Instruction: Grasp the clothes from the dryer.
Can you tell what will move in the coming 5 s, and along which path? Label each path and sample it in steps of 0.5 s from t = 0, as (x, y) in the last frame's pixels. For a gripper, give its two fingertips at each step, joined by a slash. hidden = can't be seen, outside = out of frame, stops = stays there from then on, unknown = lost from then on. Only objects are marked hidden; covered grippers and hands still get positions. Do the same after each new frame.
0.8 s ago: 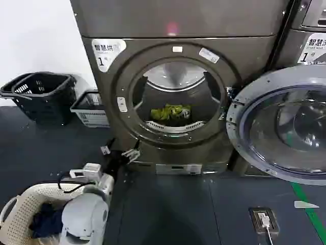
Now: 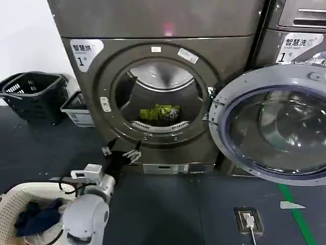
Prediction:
yellow-green garment: (160, 113) (150, 113) (145, 115) (142, 118) (142, 124) (143, 125) (143, 125) (143, 124) (144, 124) (145, 122) (146, 121)
left gripper: (116, 138)/(140, 141) (118, 137)/(142, 139) (119, 135)/(143, 137) (120, 135)/(144, 137) (118, 134)/(143, 136) (118, 130)/(142, 132) (126, 125)/(145, 128) (133, 120)/(149, 123) (139, 116)/(151, 119) (142, 114)/(151, 115) (146, 111)/(150, 112)

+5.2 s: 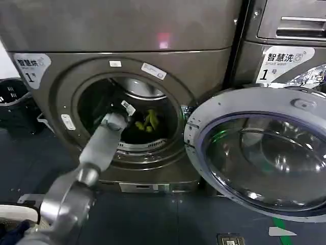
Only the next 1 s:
yellow-green garment: (147, 121) (140, 115) (141, 116)
left gripper: (147, 110)/(150, 111) (135, 91)/(138, 91) (131, 90)/(134, 90)

